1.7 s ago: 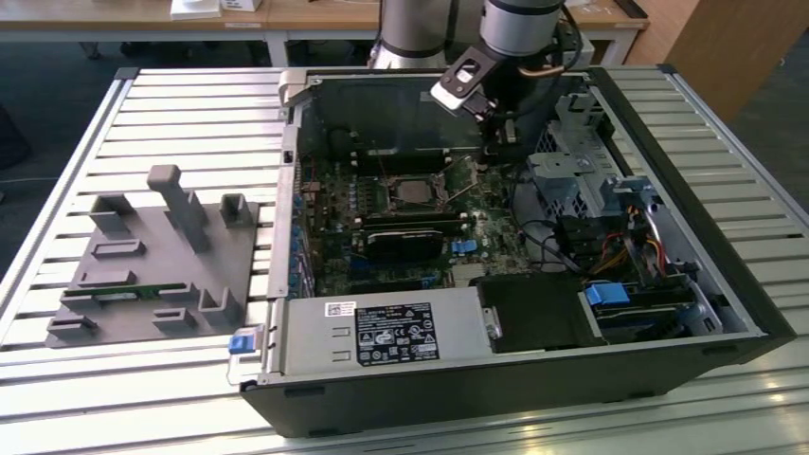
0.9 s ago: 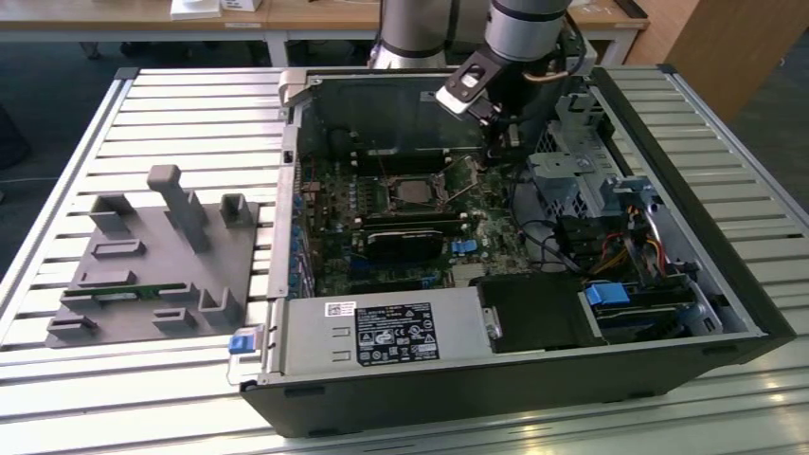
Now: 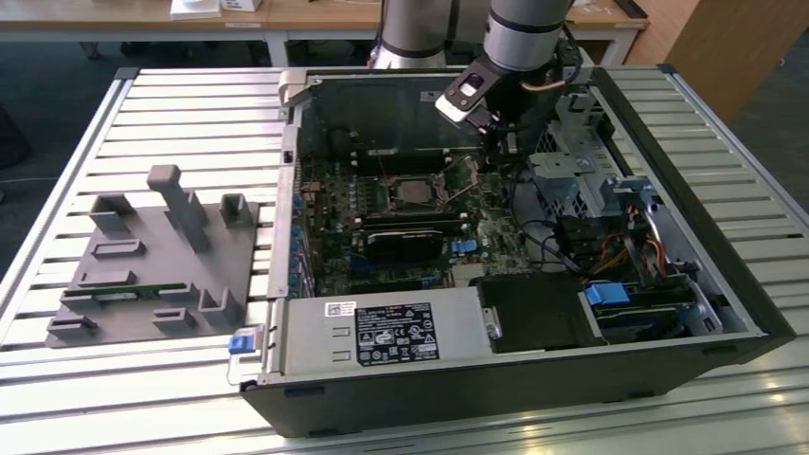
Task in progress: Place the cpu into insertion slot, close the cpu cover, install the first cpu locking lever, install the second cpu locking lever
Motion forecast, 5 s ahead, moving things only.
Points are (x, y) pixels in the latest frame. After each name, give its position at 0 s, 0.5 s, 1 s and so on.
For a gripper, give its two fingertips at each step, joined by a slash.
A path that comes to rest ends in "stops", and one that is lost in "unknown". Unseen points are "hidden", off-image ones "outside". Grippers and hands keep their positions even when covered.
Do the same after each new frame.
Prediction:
metal CPU locking lever: (461, 191) (460, 190) (458, 189) (457, 188) (455, 187) (453, 186) (451, 185) (448, 184) (446, 183) stops
metal CPU socket cover: (455, 178) (453, 177) (452, 177) (451, 176) (449, 176) (447, 175) (445, 175) (443, 174) (441, 173) (430, 180) (416, 190)
gripper: (485, 178)/(485, 178) (478, 179)/(478, 179) (475, 179)/(475, 179) (472, 180)/(472, 179) (469, 180)/(469, 179) (467, 180)/(467, 180) (463, 180)/(462, 180) (457, 181)/(457, 180) (452, 182)/(452, 181) (449, 182)/(449, 182) (445, 183)/(445, 183)

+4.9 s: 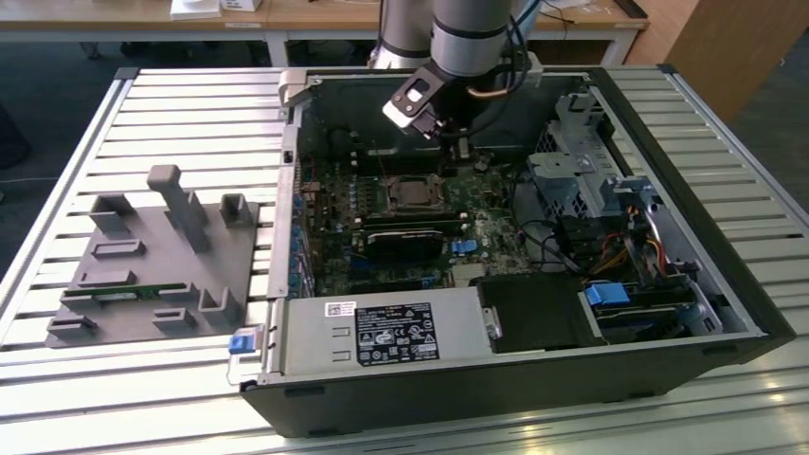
metal CPU locking lever: (441, 182) (439, 183) (437, 184) (435, 184) (433, 186) (431, 187) (429, 189) (426, 192) (423, 195) stops
gripper: (446, 183)/(446, 183) (441, 185)/(441, 185) (439, 188)/(439, 188) (438, 191)/(437, 191) (434, 192)/(433, 191) (427, 192)/(427, 192) (426, 193)/(426, 192) (422, 195)/(421, 195) (414, 197)/(414, 196) (410, 197)/(410, 196) (407, 197)/(407, 197)

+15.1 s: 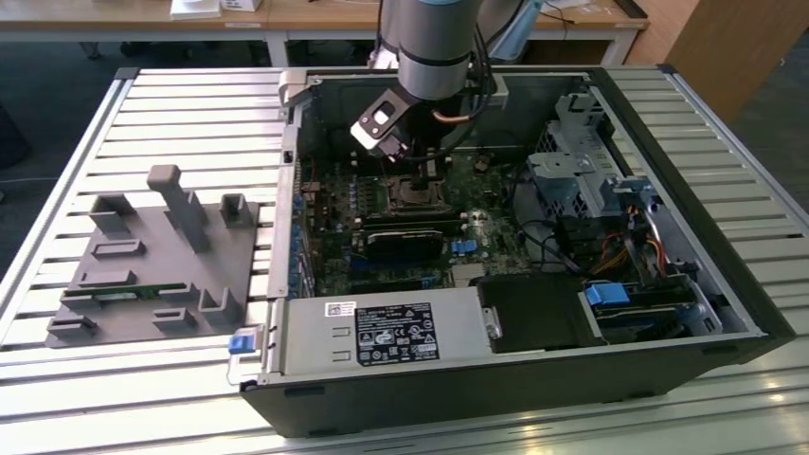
gripper: (419, 196)/(419, 195) (419, 195)/(419, 195) (419, 193)/(419, 193) (420, 186)/(420, 186) (421, 178)/(421, 178) stops

